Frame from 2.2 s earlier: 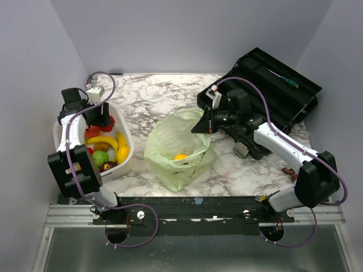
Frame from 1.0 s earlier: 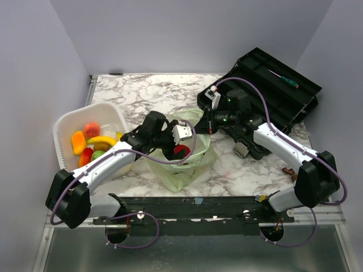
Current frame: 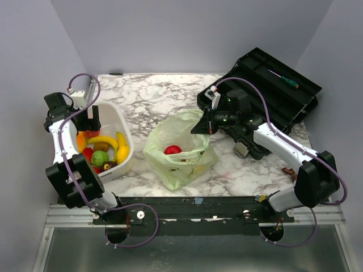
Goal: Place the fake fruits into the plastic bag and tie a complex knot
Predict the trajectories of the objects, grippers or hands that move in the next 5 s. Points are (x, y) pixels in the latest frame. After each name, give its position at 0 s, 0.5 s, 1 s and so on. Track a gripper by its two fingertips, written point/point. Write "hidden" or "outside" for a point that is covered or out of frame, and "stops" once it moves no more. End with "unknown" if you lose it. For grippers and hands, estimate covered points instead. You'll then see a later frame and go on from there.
orange-pink peach: (92, 130) (92, 130) (91, 117) (131, 119) (184, 146) (187, 149) stops
bumpy green fruit: (100, 158) (100, 158) (100, 158) (100, 158) (100, 158) (100, 158) (100, 158) (100, 156) (100, 153) (99, 152) (98, 150)
robot's left gripper: (80, 125)/(100, 125) (80, 129)/(98, 125) (84, 128)/(99, 124) (128, 102)/(143, 114) (184, 140)/(189, 156) (171, 124)/(179, 143) (97, 129)/(114, 139) (89, 152)/(104, 160) (88, 138)/(96, 142) (89, 126)/(107, 133) (87, 146)/(105, 147)

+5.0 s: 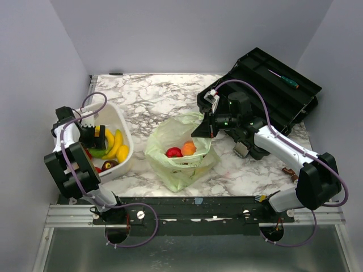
red apple: (174, 154) (174, 154) (174, 154) hidden (175, 155) (177, 163) (176, 163) (176, 163) hidden (179, 151) (180, 152)
orange-pink peach: (189, 149) (189, 149) (189, 149) (190, 151) (191, 152) (194, 158) (194, 161) (195, 161) (195, 160) (198, 153) (201, 151)
bumpy green fruit: (98, 150) (94, 146) (144, 127) (182, 150) (184, 154) (188, 167) (190, 167) (189, 168) (190, 169) (184, 156) hidden
light green plastic bag: (181, 151) (181, 151) (181, 151) (182, 152) (183, 155) (186, 165) (187, 169) (185, 171) (184, 171) (187, 153) (185, 155)
robot's left gripper: (87, 146)/(105, 147) (88, 146)/(103, 146) (135, 113)/(147, 127) (186, 139)/(186, 159) (176, 134)/(179, 157) (173, 187)/(170, 198) (172, 170)/(171, 191) (173, 177)/(174, 188) (174, 181)/(174, 182) (156, 127)/(156, 127) (155, 156)/(155, 158)
robot's right gripper: (192, 134)/(192, 134) (192, 134)/(192, 134) (192, 135)/(192, 135) (192, 135)/(192, 135) (194, 137)/(194, 137) (200, 152)/(200, 152) (202, 157)/(202, 156) (202, 156)/(202, 156) (203, 156)/(203, 155) (205, 132)/(205, 132) (210, 147)/(210, 147)

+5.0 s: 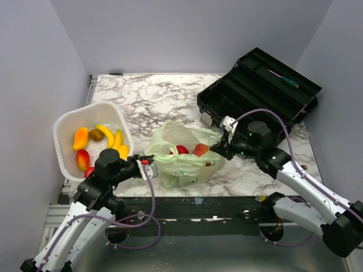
red apple: (180, 152) (179, 153) (178, 155) stops
robot's left gripper: (155, 156)/(155, 159) (160, 121)/(169, 146) (198, 103)/(202, 125) (209, 113)/(211, 127) (210, 117)/(210, 117) (206, 113)/(206, 114) (209, 117)/(209, 117) (193, 112)/(196, 132) (202, 106)/(204, 135) (210, 125)/(210, 127) (211, 115)/(211, 115)
robot's right gripper: (210, 147)/(210, 147) (207, 146)/(209, 142) (208, 137)/(209, 133) (207, 136)/(208, 132) (206, 141)/(210, 129) (207, 133)/(215, 110) (200, 135)/(203, 120) (204, 136)/(204, 133) (204, 136)/(204, 135) (204, 138)/(204, 136) (205, 149)/(207, 130)

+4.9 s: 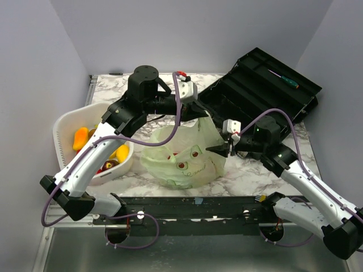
light green plastic bag: (184, 154) (185, 155) (183, 154) (184, 152) (188, 152) (190, 151) (186, 145) (188, 143) (189, 150) (185, 152) (184, 152)
robot's left gripper: (210, 113)/(210, 114) (212, 117)/(212, 117) (211, 108)/(211, 109) (176, 90)/(187, 107) (159, 136)/(155, 165) (176, 143)/(168, 166) (154, 88)/(155, 88) (153, 126)/(153, 127) (150, 168)/(152, 175) (161, 113)/(167, 137) (194, 119)/(196, 140)
robot's right gripper: (206, 148)/(207, 139) (200, 133)/(205, 110) (190, 131)/(193, 124) (193, 136)/(193, 136) (193, 138)/(193, 137) (193, 140)/(193, 140) (196, 121)/(197, 121) (202, 133)/(202, 133) (202, 145)/(202, 145) (196, 151)/(196, 151) (194, 151)/(194, 150)

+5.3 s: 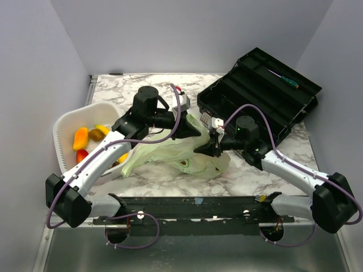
light green plastic bag: (183, 152) (183, 147) (181, 145) (184, 145) (188, 147) (188, 148) (189, 151) (191, 152) (191, 150) stops
robot's left gripper: (202, 131)/(202, 134) (201, 119)/(201, 120) (200, 112)/(200, 112) (195, 112)/(195, 112) (184, 107)/(187, 109) (144, 102)/(150, 127) (166, 134)/(155, 156) (176, 154)/(175, 156) (187, 140)/(187, 141) (187, 142)/(187, 142) (182, 147)/(182, 147)
robot's right gripper: (193, 151)/(194, 148) (194, 133)/(205, 119) (182, 116)/(198, 106) (187, 129)/(192, 125) (187, 137)/(188, 136) (188, 142)/(188, 141) (186, 147)/(186, 147) (186, 149)/(186, 148) (187, 145)/(189, 140) (187, 147)/(192, 134) (194, 144)/(199, 122)

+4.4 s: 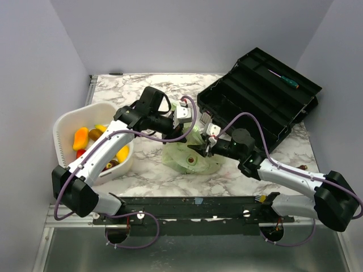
robot's left gripper: (187, 141)/(187, 141) (183, 146)/(183, 147) (182, 146)/(182, 146) (186, 142)/(186, 143) (176, 134)/(175, 152) (178, 137)/(170, 155) (180, 136)/(179, 137) (184, 144)/(181, 153) (190, 139)/(187, 153) (190, 142)/(188, 156) (176, 131)/(171, 152)
robot's right gripper: (187, 145)/(190, 138) (192, 147)/(198, 125) (199, 145)/(201, 127) (195, 138)/(195, 137) (196, 139)/(196, 139) (196, 140)/(196, 140) (197, 141)/(197, 141) stops

